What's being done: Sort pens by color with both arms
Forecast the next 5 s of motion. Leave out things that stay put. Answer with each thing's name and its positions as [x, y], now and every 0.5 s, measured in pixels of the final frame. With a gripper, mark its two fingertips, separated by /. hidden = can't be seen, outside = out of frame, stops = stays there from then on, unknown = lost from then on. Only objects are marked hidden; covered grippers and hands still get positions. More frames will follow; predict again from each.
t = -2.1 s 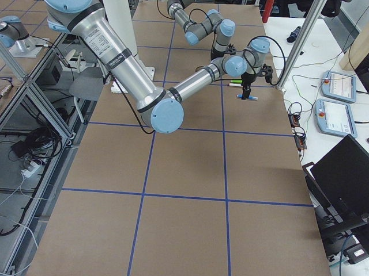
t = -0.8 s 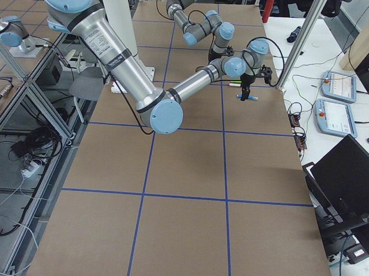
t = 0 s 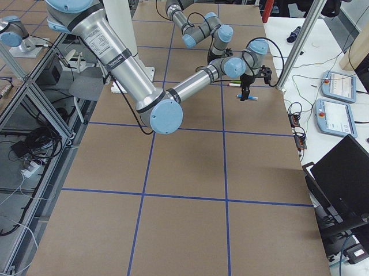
robot's left gripper: [207, 68]/[207, 73] [207, 69]/[207, 72] [208, 69]/[208, 71] [207, 65]/[207, 66] [207, 52]/[207, 54] [219, 28]/[219, 29] [239, 25]/[239, 26] [252, 38]/[253, 38] [254, 50]/[255, 50] [248, 58]/[249, 58] [246, 62]/[247, 63]

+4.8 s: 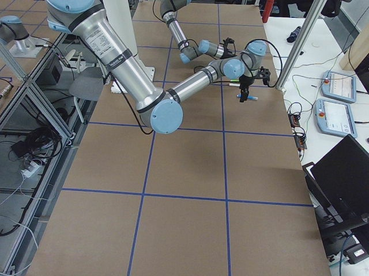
robot's left gripper: [246, 61]/[247, 61] [245, 63]/[246, 64] [243, 60]/[246, 64] [243, 47]/[246, 54] [237, 21]/[236, 30] [234, 3]/[231, 11] outside/[222, 1] outside/[215, 0] outside outside outside
robot's right gripper: [240, 89]/[241, 102] [241, 89]/[241, 101] [241, 86]/[242, 98] [242, 83]/[242, 96] [244, 92]/[245, 105] [242, 120]/[245, 135] [225, 156]/[226, 175] [211, 170]/[209, 190] [209, 170]/[206, 190] stops

